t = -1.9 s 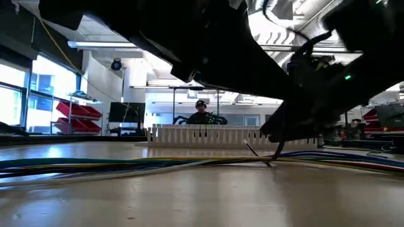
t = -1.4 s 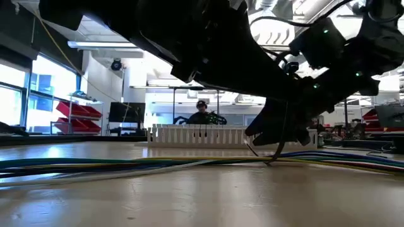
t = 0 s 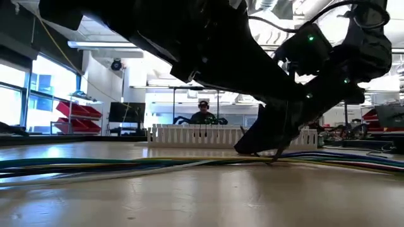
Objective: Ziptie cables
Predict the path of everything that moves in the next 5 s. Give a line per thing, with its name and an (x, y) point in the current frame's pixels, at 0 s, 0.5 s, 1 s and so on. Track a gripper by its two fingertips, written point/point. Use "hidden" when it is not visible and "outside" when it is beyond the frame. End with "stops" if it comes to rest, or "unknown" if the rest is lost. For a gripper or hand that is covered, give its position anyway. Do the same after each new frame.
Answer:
black zip tie: (282, 126) (283, 123) (282, 122) (282, 121) (281, 120) (284, 115) (292, 113) (301, 113) (305, 110) (305, 105) (303, 101)
left gripper: (302, 102)/(304, 96) (303, 98)/(305, 91) (304, 100)/(306, 93) (306, 101)/(308, 95) (307, 103)/(308, 97) (303, 98)/(305, 91) (311, 89)/(313, 83) (325, 83)/(327, 76) (328, 84)/(330, 77) (324, 71)/(327, 64) (322, 65)/(325, 58)
right gripper: (241, 153)/(234, 148) (246, 151)/(242, 147) (243, 144)/(239, 139) (240, 137)/(235, 131) (244, 134)/(240, 128) (257, 131)/(254, 126) (267, 130)/(263, 124) (271, 128)/(267, 121) (276, 116)/(272, 109) (278, 114)/(274, 106) (275, 111)/(272, 104)

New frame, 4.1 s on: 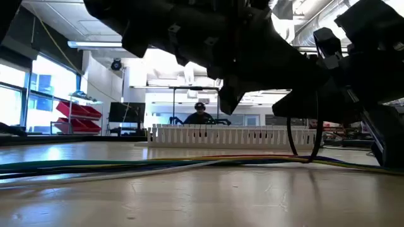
black zip tie: (305, 110) (305, 104) (302, 101) (301, 100) (301, 99) (303, 98) (303, 97) (301, 93) (292, 107) (283, 110) (283, 109)
multicolored cable bundle: (202, 162) (202, 158) (202, 157) (202, 155) (202, 154) (202, 154) (202, 154) (202, 154) (202, 161) stops
left gripper: (328, 84)/(330, 77) (323, 68)/(326, 61) (322, 65)/(325, 58) (318, 70)/(321, 63) (318, 70)/(321, 63) (319, 69)/(322, 62) (319, 68)/(322, 61) (318, 69)/(321, 62) (288, 89)/(290, 82) stops
right gripper: (276, 115)/(272, 108) (278, 113)/(274, 106) (274, 111)/(271, 103) (276, 111)/(273, 103) (277, 107)/(274, 100) (278, 103)/(274, 96) (277, 100)/(274, 92) (274, 90)/(271, 83) (282, 84)/(279, 71) (273, 88)/(271, 73) (268, 109)/(279, 83)

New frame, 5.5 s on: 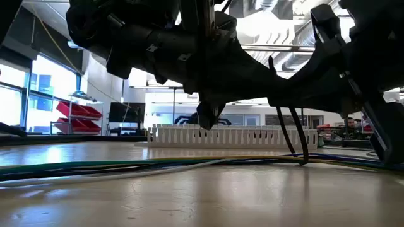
black zip tie: (287, 112) (282, 113) (283, 116) (284, 118) (287, 117) (282, 127) (291, 133) (296, 136) stops
left gripper: (290, 93)/(292, 86) (282, 100)/(285, 93) (285, 104)/(287, 97) (289, 104)/(292, 97) (295, 103)/(298, 96) (295, 120)/(299, 114) (302, 129)/(306, 123) (288, 137)/(292, 131) (269, 132)/(277, 122) (293, 119)/(310, 100) (311, 142)/(336, 122)
right gripper: (269, 103)/(272, 93) (266, 88)/(266, 76) (294, 74)/(291, 61) (316, 103)/(308, 89) (315, 165)/(304, 151) (308, 143)/(297, 127) (325, 139)/(319, 130) (338, 140)/(335, 135) (351, 139)/(349, 133) (364, 124)/(360, 117) (363, 113)/(358, 108)

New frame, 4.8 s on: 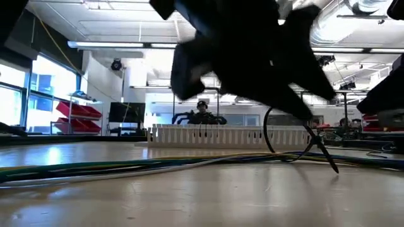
black zip tie: (295, 136) (294, 137) (284, 135) (269, 131) (263, 132) (262, 132) (264, 132) (264, 129) stops
left gripper: (309, 120)/(332, 98) (313, 153)/(334, 138) (306, 147)/(320, 137) (293, 135)/(304, 128) (287, 135)/(298, 129) (287, 136)/(297, 129) (288, 136)/(299, 129) (285, 131)/(295, 125) stops
right gripper: (362, 113)/(357, 107) (363, 118)/(359, 113) (350, 119)/(344, 112) (328, 113)/(320, 103) (324, 127)/(318, 119) (305, 143)/(299, 136) (312, 143)/(306, 136) outside (290, 130)/(286, 119) (303, 132)/(297, 122) (300, 135)/(294, 127)

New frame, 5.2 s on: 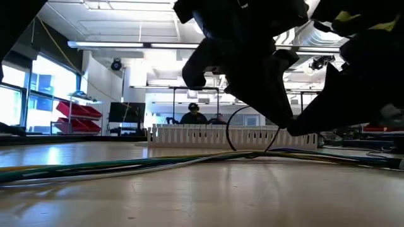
black zip tie: (265, 129) (267, 134) (271, 137) (273, 137) (274, 138) (274, 140) (276, 142) (281, 142) (284, 140) (284, 131) (285, 122)
multicolored cable bundle: (202, 158) (202, 158) (202, 158) (202, 158) (202, 158) (202, 157) (202, 157) (202, 157) (202, 155) (202, 148) (202, 140)
left gripper: (283, 129)/(293, 123) (276, 133)/(286, 128) (273, 136)/(283, 130) (274, 135)/(284, 130) (274, 135)/(284, 130) (269, 138)/(279, 132) (265, 139)/(276, 133) (269, 138)/(280, 132) (272, 136)/(282, 131) (270, 126)/(281, 121) (267, 114)/(278, 109)
right gripper: (293, 136)/(287, 129) outside outside outside (290, 144)/(284, 137) outside outside (313, 130)/(307, 123) (287, 138)/(282, 132) (323, 149)/(318, 141) outside

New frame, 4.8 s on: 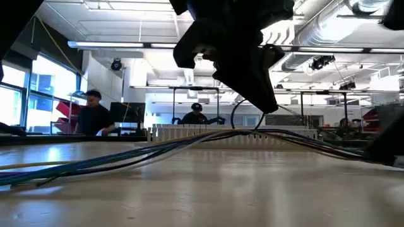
black zip tie: (283, 121) (286, 122) (286, 122) (286, 122) (281, 126) (280, 127) (282, 125) (284, 123) (286, 120) (299, 122) (316, 129)
multicolored cable bundle: (202, 140) (202, 140) (202, 140) (202, 140) (202, 139) (202, 139) (202, 139) (202, 139) (202, 137) (202, 129) (202, 122)
left gripper: (267, 113)/(277, 108) (268, 114)/(278, 109) (268, 113)/(279, 108) (268, 113)/(279, 108) (267, 115)/(278, 110) (267, 116)/(277, 111) (266, 116)/(277, 111) (266, 116)/(276, 111) (266, 116)/(276, 111) (264, 118)/(274, 112) (261, 119)/(271, 115)
right gripper: (370, 162)/(364, 154) outside (321, 121)/(316, 114) (284, 118)/(279, 111) (289, 125)/(284, 118) (290, 130)/(285, 122) (285, 124)/(280, 117) (279, 119)/(275, 112) (292, 120)/(287, 113) (344, 144)/(337, 136) (393, 177)/(385, 167)

